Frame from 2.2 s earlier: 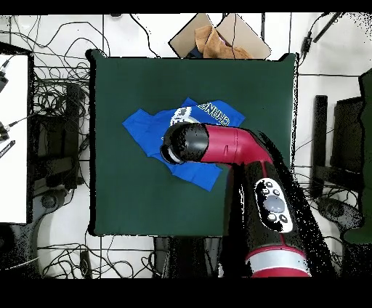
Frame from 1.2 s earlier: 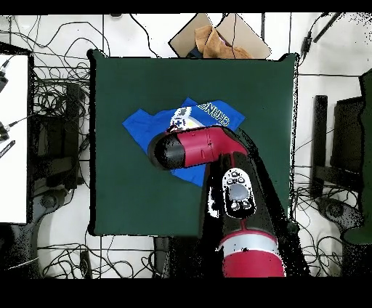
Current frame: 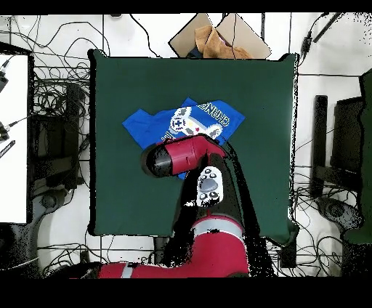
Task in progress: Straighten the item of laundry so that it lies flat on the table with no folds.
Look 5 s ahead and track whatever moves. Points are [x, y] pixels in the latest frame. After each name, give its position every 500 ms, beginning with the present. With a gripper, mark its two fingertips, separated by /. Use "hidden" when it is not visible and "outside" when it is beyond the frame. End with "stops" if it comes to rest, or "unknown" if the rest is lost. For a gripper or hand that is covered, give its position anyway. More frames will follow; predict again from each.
gripper: [184, 149]/[184, 149] [189, 150]/[189, 150] [197, 156]/[197, 156] [196, 163]/[196, 163] [205, 172]/[205, 172] [203, 171]/[203, 171] [201, 175]/[201, 175] [201, 183]/[201, 183] [202, 185]/[202, 185] [206, 183]/[206, 183] [211, 180]/[211, 180]

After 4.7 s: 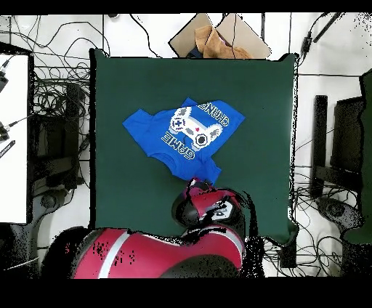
gripper: [209, 182]/[209, 182] [211, 179]/[211, 179] [209, 177]/[209, 177] [203, 175]/[203, 175] [200, 177]/[200, 177] [201, 178]/[201, 178] [205, 183]/[205, 183] [218, 187]/[218, 187] [224, 188]/[224, 188] [220, 182]/[220, 182] [204, 172]/[204, 172]

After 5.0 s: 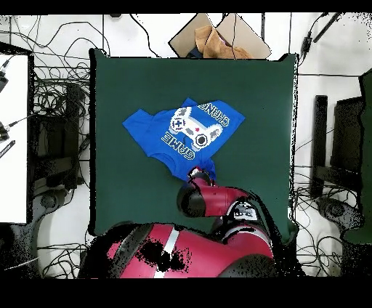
gripper: [204, 172]/[204, 172] [199, 170]/[199, 170] [196, 170]/[196, 170] [196, 170]/[196, 170] [195, 171]/[195, 171] [194, 175]/[194, 175] [194, 177]/[194, 177] [199, 181]/[199, 181] [204, 185]/[204, 185] [209, 184]/[209, 184] [208, 184]/[208, 184]

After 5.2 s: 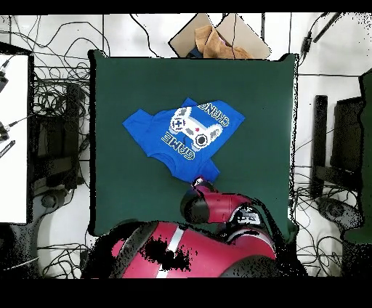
gripper: [208, 184]/[208, 184] [204, 184]/[204, 184] [215, 187]/[215, 187] [232, 191]/[232, 191] [237, 191]/[237, 191] [242, 183]/[242, 183] [231, 171]/[231, 171] [217, 162]/[217, 162] [202, 166]/[202, 166] [193, 174]/[193, 174] [194, 177]/[194, 177]

